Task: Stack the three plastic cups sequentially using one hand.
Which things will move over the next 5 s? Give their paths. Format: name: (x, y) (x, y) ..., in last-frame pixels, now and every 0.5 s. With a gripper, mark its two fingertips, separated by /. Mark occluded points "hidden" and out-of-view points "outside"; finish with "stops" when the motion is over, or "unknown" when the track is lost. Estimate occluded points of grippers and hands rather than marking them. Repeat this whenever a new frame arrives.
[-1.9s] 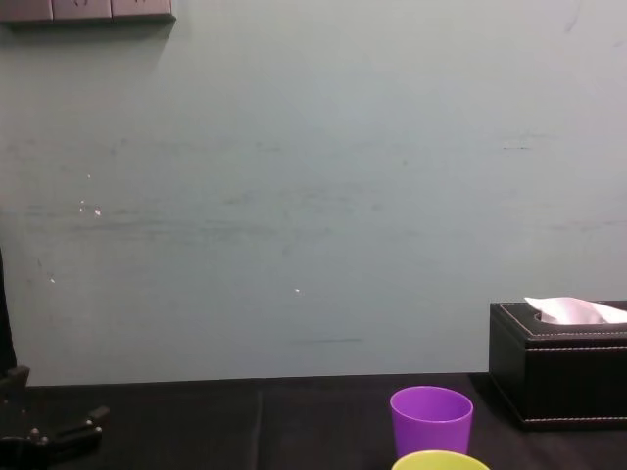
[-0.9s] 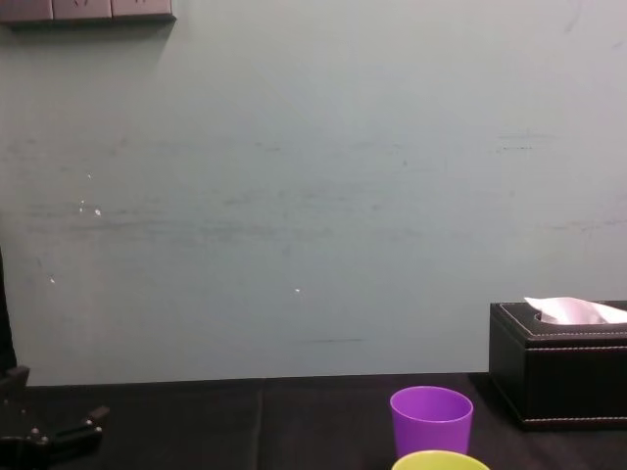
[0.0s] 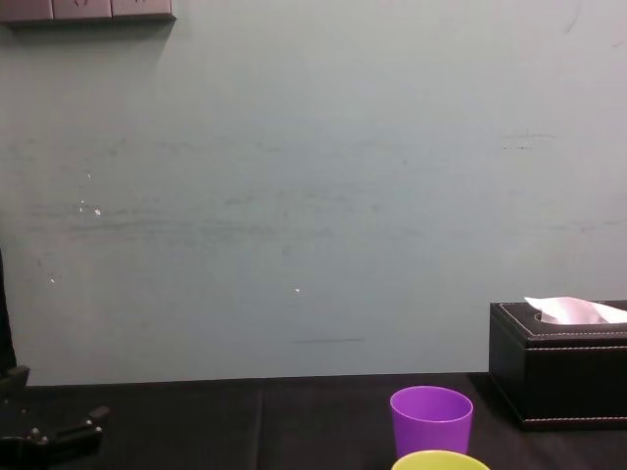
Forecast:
blue plastic cup: hidden hidden hidden (590, 446) (568, 395) (519, 360) (474, 342) (454, 349) (441, 361) (437, 383) (437, 398)
right gripper: outside outside outside (581, 467)/(600, 440) (551, 404)/(574, 382) (498, 362)/(525, 345) (452, 343)/(481, 330) (432, 348)/(462, 334) (419, 359)/(449, 344) (414, 385)/(445, 365) (412, 387)/(464, 351)

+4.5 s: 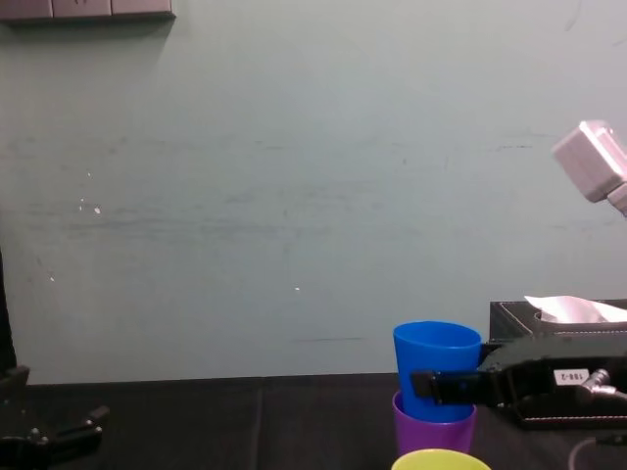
blue plastic cup: (437, 383) (437, 398) (435, 408) (434, 418) (432, 429) stops
right gripper: (414, 385)/(445, 365) (412, 387)/(464, 351) (468, 395)/(519, 359) (524, 403)/(573, 368) (580, 411)/(625, 377) (593, 466)/(625, 431) outside outside outside outside outside

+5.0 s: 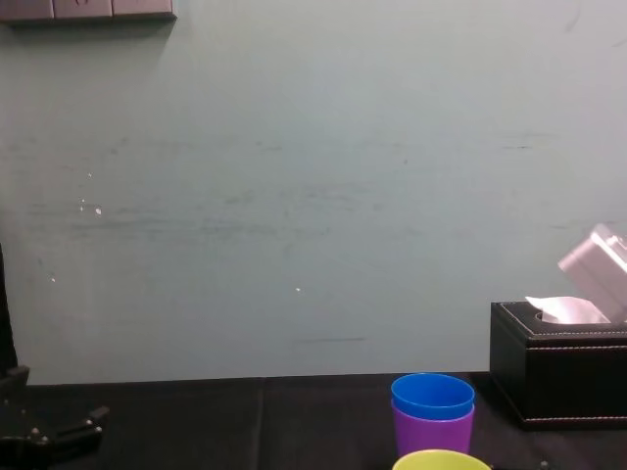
yellow-green plastic cup: (440, 468) (440, 468) (438, 466) (436, 452) (433, 394) (430, 337) (431, 308) (435, 328) (437, 352) (437, 370) (434, 400)
right gripper: outside outside outside outside outside outside (396, 312)/(435, 301) (401, 332)/(439, 318) (404, 357)/(441, 340) (404, 375)/(441, 356) (402, 381)/(443, 354)

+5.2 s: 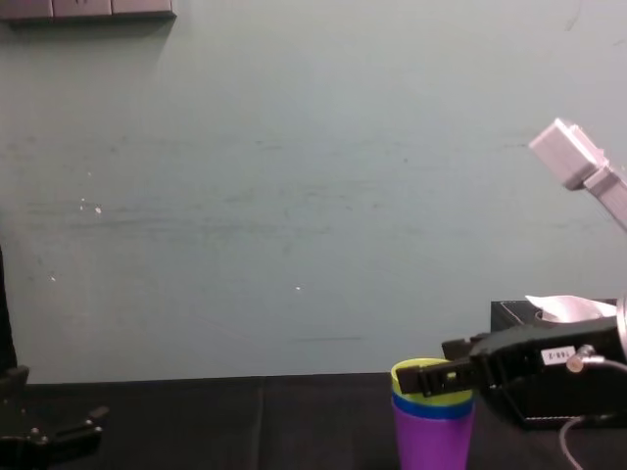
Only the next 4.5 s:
right gripper: (402, 381)/(446, 350) (472, 342)/(524, 316) (541, 363)/(617, 340) (548, 382)/(625, 361) stops

